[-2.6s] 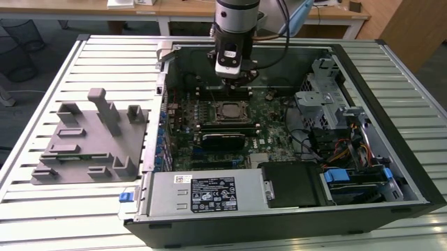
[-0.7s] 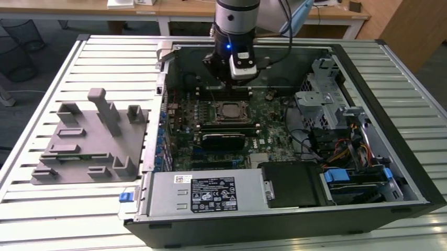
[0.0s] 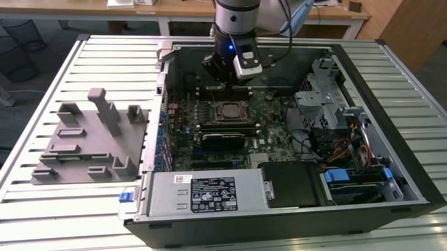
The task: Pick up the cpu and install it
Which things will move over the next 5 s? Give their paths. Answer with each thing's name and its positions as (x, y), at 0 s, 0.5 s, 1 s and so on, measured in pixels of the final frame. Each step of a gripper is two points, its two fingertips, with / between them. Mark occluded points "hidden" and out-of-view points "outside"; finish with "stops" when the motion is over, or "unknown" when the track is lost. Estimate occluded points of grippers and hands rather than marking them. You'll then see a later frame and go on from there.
gripper: (228, 97)/(228, 97) (228, 97)/(228, 97) (228, 97)/(228, 97) (228, 97)/(227, 97) (224, 97)/(224, 97) (221, 97)/(221, 97) (220, 97)/(220, 97) (217, 97)/(217, 97) (212, 98)/(212, 98) (209, 97)/(209, 97) (207, 97)/(206, 97)

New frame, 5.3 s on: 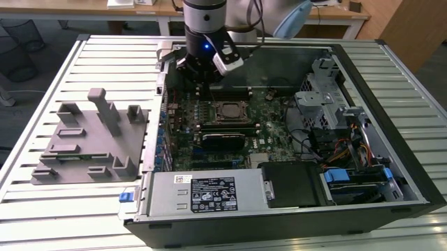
thin metal CPU socket lever: (212, 94) (212, 94) (212, 94) (212, 94) (216, 94) (228, 97) stops
gripper: (206, 96)/(205, 96) (204, 95)/(204, 95) (204, 93)/(203, 93) (205, 91)/(204, 91) (211, 91)/(211, 91) (219, 92)/(218, 92) (219, 91)/(219, 91) (219, 90)/(219, 90) (220, 92)/(220, 92) (222, 93)/(222, 93) (223, 93)/(223, 93)

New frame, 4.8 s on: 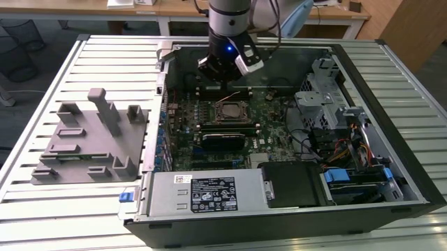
gripper: (223, 93)/(222, 93) (224, 94)/(224, 94) (226, 94)/(225, 94) (226, 95)/(226, 95) (228, 95)/(228, 95) (229, 96)/(228, 96) stops

